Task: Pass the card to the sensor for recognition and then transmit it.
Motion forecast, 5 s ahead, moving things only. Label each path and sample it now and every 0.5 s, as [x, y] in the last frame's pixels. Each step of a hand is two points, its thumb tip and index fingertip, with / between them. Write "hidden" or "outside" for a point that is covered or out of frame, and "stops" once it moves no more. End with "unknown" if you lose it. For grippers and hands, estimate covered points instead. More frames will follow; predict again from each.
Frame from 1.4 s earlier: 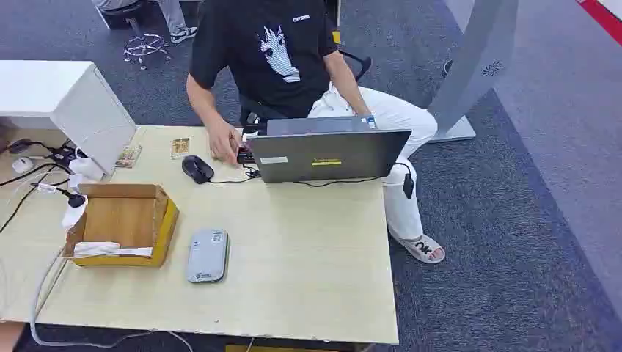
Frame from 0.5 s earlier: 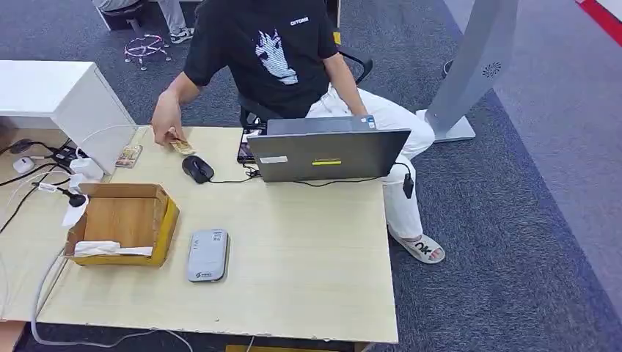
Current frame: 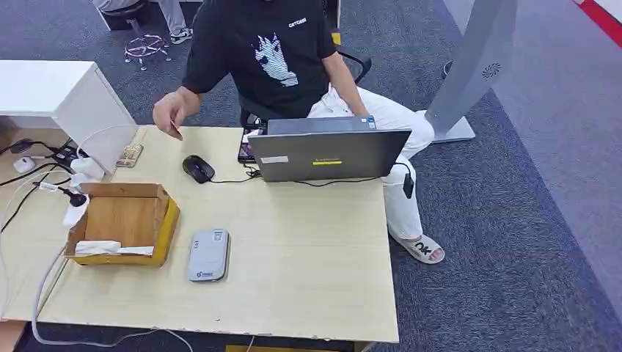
gold printed card: [175, 129] [156, 127] [137, 124] [118, 122] [98, 191] [102, 194] [86, 199] [97, 201] [138, 197] [202, 200] [208, 213]
robot hand: outside outside outside [60, 200]/[0, 199] [100, 202]/[21, 178] [105, 206]/[30, 180] [89, 207]/[68, 202] [98, 208]/[79, 197] [134, 204]/[119, 197] [197, 204]/[189, 193] [206, 217]/[199, 205]
human hand on the left: [177, 125]/[168, 129] [158, 123]/[150, 124] [139, 120]/[133, 118] [121, 117]/[115, 113] [108, 177]/[102, 173] [109, 183]/[101, 182] [104, 191]/[96, 186] [120, 170]/[110, 175] [146, 175]/[138, 184] [245, 139]/[244, 151] [250, 131]/[243, 155]

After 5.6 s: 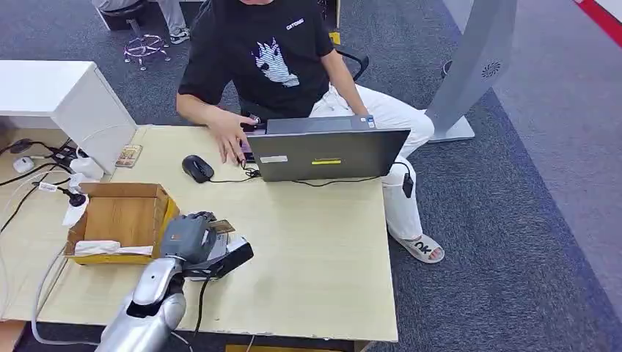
gold printed card: [216, 228] [214, 226] [209, 222] [209, 229] [209, 236] [208, 237] [197, 224] [178, 203] [185, 177] [211, 148] [223, 138]
robot hand: [216, 233]/[211, 218] [214, 231]/[209, 216] [207, 226]/[204, 211] [205, 231]/[202, 219] [205, 238]/[204, 225] [203, 239]/[203, 226] [190, 226]/[190, 213] [171, 206]/[170, 193] [164, 202]/[151, 177] [166, 207]/[133, 163] [158, 222]/[117, 169]
human hand on the left: [256, 122]/[242, 160] [238, 143]/[242, 160] [238, 139]/[241, 161] [214, 205]/[182, 217] [212, 222]/[190, 224] [211, 228]/[191, 226] [200, 216]/[183, 214] [181, 196]/[169, 194] [191, 172]/[183, 172] [218, 145]/[217, 149] [229, 137]/[232, 142]
human hand on the right: [364, 124]/[372, 133] [267, 113]/[271, 122] [266, 120]/[269, 130] [328, 95]/[339, 104] [362, 115]/[371, 122] [369, 119]/[377, 126] [369, 120]/[377, 127] [369, 120]/[377, 127] [366, 118]/[377, 127] [362, 116]/[376, 127] [361, 116]/[376, 126]

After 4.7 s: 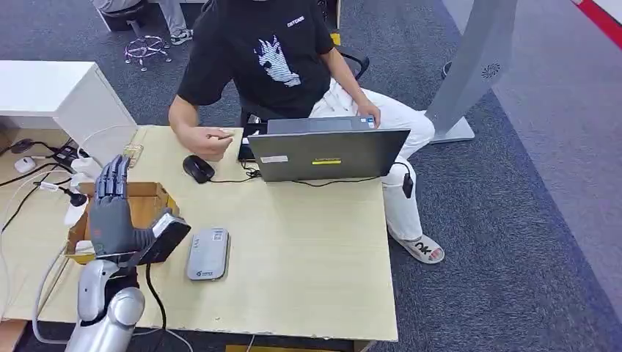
black computer mouse: [197, 169] [210, 168] [223, 168] [224, 169] [216, 172] [208, 176] stops
robot hand: [167, 209]/[125, 158] [152, 230]/[111, 176] [136, 251]/[96, 195] [127, 259]/[87, 203] [121, 259]/[83, 205] [116, 258]/[78, 207] [125, 247]/[94, 212] [132, 242]/[112, 212] [146, 248]/[135, 208] stops
human hand on the left: [229, 134]/[230, 140] [228, 139]/[233, 144] [227, 143]/[236, 147] [226, 148]/[230, 155] [225, 152]/[218, 166] [224, 157]/[206, 177] [220, 166]/[210, 179] [219, 167]/[214, 176] [219, 167]/[213, 177] [215, 165]/[205, 177] [210, 163]/[195, 176]

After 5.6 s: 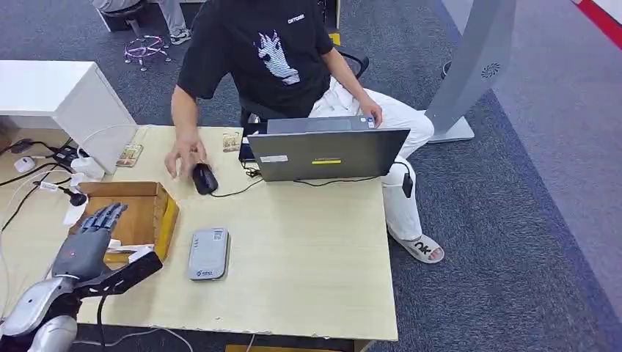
gold printed card: [121, 252] [119, 256] [119, 256] [124, 242] [139, 243] stops
gold printed card: hidden hidden hidden hidden hidden hidden [74, 266] [74, 264] [80, 256] [85, 247] [84, 245]
robot hand: [142, 252]/[126, 205] [137, 249]/[119, 203] [137, 248]/[120, 202] [126, 249]/[125, 219] [122, 244]/[127, 238] [128, 248]/[132, 231] [143, 247]/[127, 200] [153, 246]/[134, 191] [131, 258]/[112, 200] [109, 270]/[90, 209] [95, 273]/[74, 211]
human hand on the left: [204, 160]/[184, 176] [138, 184]/[119, 196] [193, 158]/[183, 170] [224, 169]/[217, 179] [220, 169]/[212, 180] [220, 170]/[213, 180] [211, 161]/[201, 169] [175, 161]/[169, 167] [162, 187]/[155, 198] [149, 213]/[140, 230] [143, 227]/[135, 247]
human hand on the right: [366, 117]/[377, 126] [366, 117]/[377, 126] [366, 117]/[377, 126] [367, 117]/[377, 126] [367, 117]/[377, 126] [367, 117]/[377, 126] [367, 117]/[377, 126] [367, 117]/[377, 126] [377, 121]/[387, 130] [388, 126]/[397, 133] [391, 127]/[400, 135]

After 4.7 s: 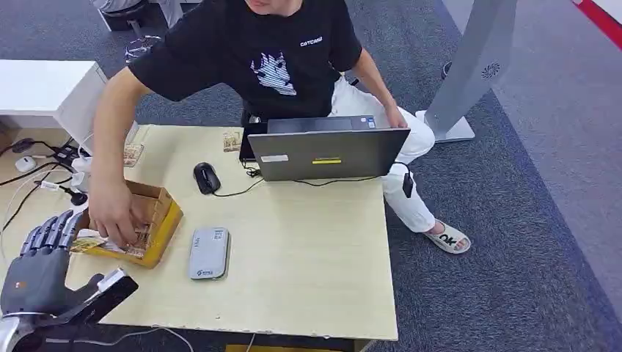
yellow cardboard box: [124, 222] [123, 225] [122, 227] [122, 227] [119, 229] [126, 229] [131, 228] [135, 225] [138, 224] [140, 226] [142, 228]
gold printed card: [139, 240] [135, 245] [132, 248] [129, 250] [124, 251] [138, 246] [148, 242] [156, 238] [161, 237] [164, 238] [167, 239]
gold printed card: [87, 244] [82, 246] [81, 244] [82, 240] [80, 238] [86, 248] [93, 254] [100, 258] [105, 261] [108, 261] [111, 261]
white folded paper: [106, 242] [103, 244] [101, 243] [100, 242] [98, 241] [107, 249] [114, 250] [120, 249] [125, 249] [129, 251] [133, 252]
robot hand: [100, 275]/[82, 213] [91, 271]/[68, 210] [92, 269]/[68, 210] [99, 269]/[77, 211] [102, 269]/[79, 211] [104, 269]/[83, 212] [109, 266]/[90, 208] [116, 263]/[96, 203] [118, 264]/[100, 204] [115, 272]/[99, 213] [112, 280]/[98, 223]
human hand on the left: [144, 224]/[134, 242] [143, 229]/[136, 250] [142, 229]/[134, 252] [141, 228]/[130, 251] [137, 226]/[128, 246] [145, 196]/[133, 205] [149, 186]/[136, 193] [151, 182]/[139, 190] [152, 180]/[142, 189] [155, 182]/[144, 191] [157, 183]/[146, 193]
human hand on the right: [392, 127]/[400, 134] [391, 127]/[400, 135] [391, 127]/[399, 135] [391, 127]/[399, 135] [390, 127]/[399, 135] [390, 127]/[399, 134] [388, 126]/[397, 133] [385, 125]/[393, 132] [382, 124]/[390, 131] stops

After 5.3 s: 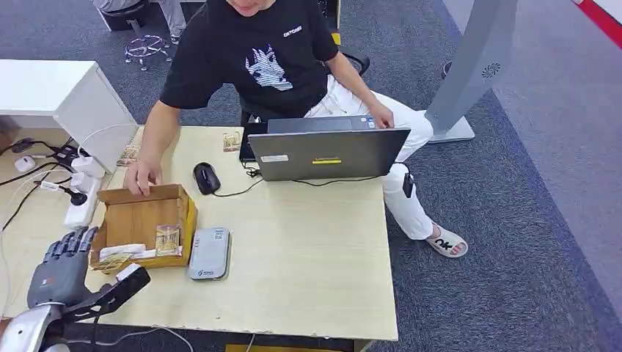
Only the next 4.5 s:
gold printed card: [168, 240] [165, 245] [162, 249] stops
gold printed card: [113, 262] [109, 266] [106, 271] [105, 272] [102, 273] [99, 272] [96, 263] [94, 238] [91, 211] [89, 183]
white folded paper: [135, 253] [130, 257] [125, 261] stops
robot hand: [110, 285]/[97, 229] [114, 282]/[99, 230] [119, 280]/[101, 231] [116, 281]/[105, 235] [111, 272]/[108, 256] [108, 270]/[108, 261] [105, 261]/[102, 250] [103, 238]/[99, 227] [101, 212]/[95, 201] [98, 186]/[92, 176]
human hand on the left: [158, 184]/[147, 193] [157, 188]/[144, 198] [155, 192]/[141, 203] [155, 193]/[140, 204] [155, 193]/[141, 204] [155, 191]/[141, 203] [155, 191]/[139, 203] [141, 186]/[124, 196] [123, 180]/[106, 186] [105, 173]/[87, 177]

